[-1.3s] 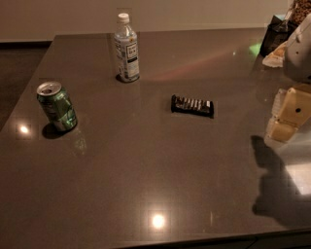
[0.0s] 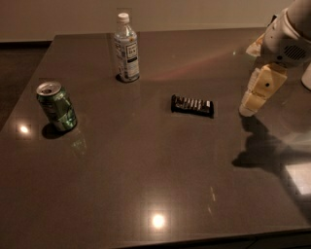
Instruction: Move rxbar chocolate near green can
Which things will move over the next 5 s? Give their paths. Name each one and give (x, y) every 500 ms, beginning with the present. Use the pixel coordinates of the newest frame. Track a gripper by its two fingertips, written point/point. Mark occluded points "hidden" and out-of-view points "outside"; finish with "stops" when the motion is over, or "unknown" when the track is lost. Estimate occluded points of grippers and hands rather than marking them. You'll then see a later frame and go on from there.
black chocolate rxbar: (192, 106) (192, 106) (192, 106) (192, 106) (192, 106) (192, 106) (193, 106) (193, 105) (192, 105) (182, 101) (164, 100)
robot gripper: (245, 114)/(250, 51) (231, 115)/(237, 59) (217, 115)/(224, 67) (206, 117)/(213, 74) (200, 119)/(208, 81) (195, 122)/(202, 88) (194, 119)/(199, 94) (195, 114)/(198, 99) (195, 111)/(197, 101) (185, 108)/(187, 97) (168, 107)/(170, 97)

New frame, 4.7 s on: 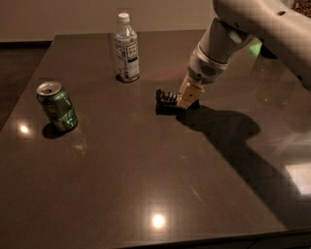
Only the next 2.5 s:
black chocolate rxbar: (178, 100) (157, 100) (136, 101) (121, 105) (111, 109) (103, 112)
robot gripper: (181, 107)/(184, 96) (161, 108)/(163, 97) (140, 108)/(142, 97) (126, 112)/(127, 101) (115, 115)/(117, 104) (108, 117)/(110, 107)

